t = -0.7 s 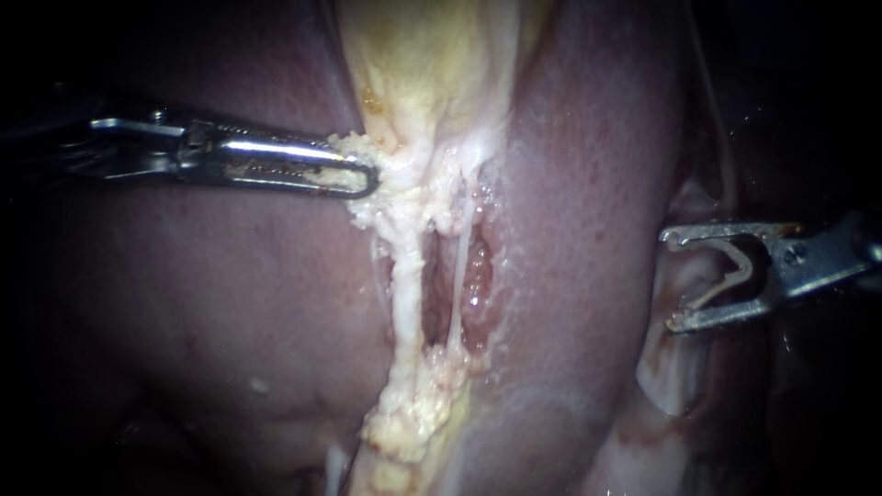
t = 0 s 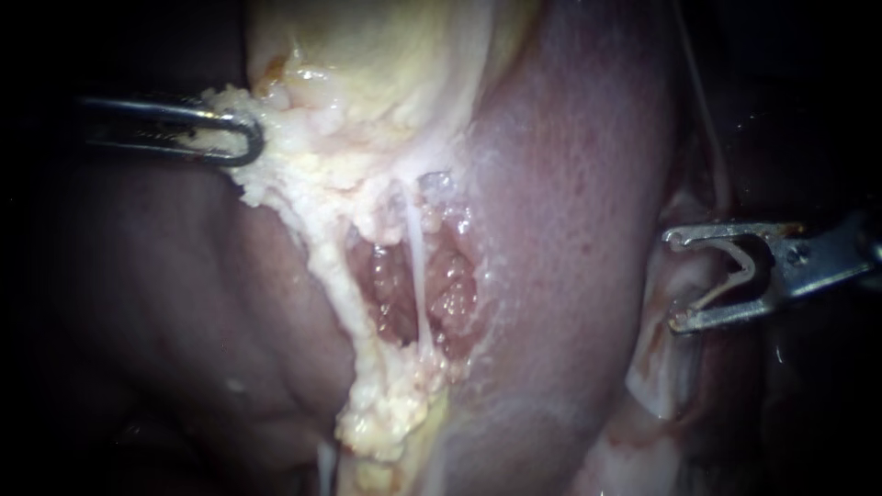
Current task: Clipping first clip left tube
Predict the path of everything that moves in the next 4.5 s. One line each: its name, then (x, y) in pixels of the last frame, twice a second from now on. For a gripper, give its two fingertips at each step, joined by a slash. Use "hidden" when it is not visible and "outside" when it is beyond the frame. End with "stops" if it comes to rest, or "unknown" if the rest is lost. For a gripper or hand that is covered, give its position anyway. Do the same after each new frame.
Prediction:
white surgical clip: (715, 280) (651, 313) (578, 339) (482, 335) (432, 329) (403, 338) (390, 365) (386, 385) (368, 390) (361, 389)
yellowish gallbladder with white ducts: (369, 136) (379, 138) stops
left gripper: (262, 139)/(258, 149) (280, 141)/(276, 150) (296, 140)/(292, 150) (301, 133)/(297, 143) stops
right gripper: (666, 237)/(673, 325) (597, 273)/(607, 363) (523, 301)/(533, 393) (431, 295)/(438, 385) (382, 290)/(387, 378) (358, 301)/(358, 386) (334, 331)/(348, 415) (326, 358)/(343, 438) (310, 377)/(321, 428) (306, 391)/(309, 406)

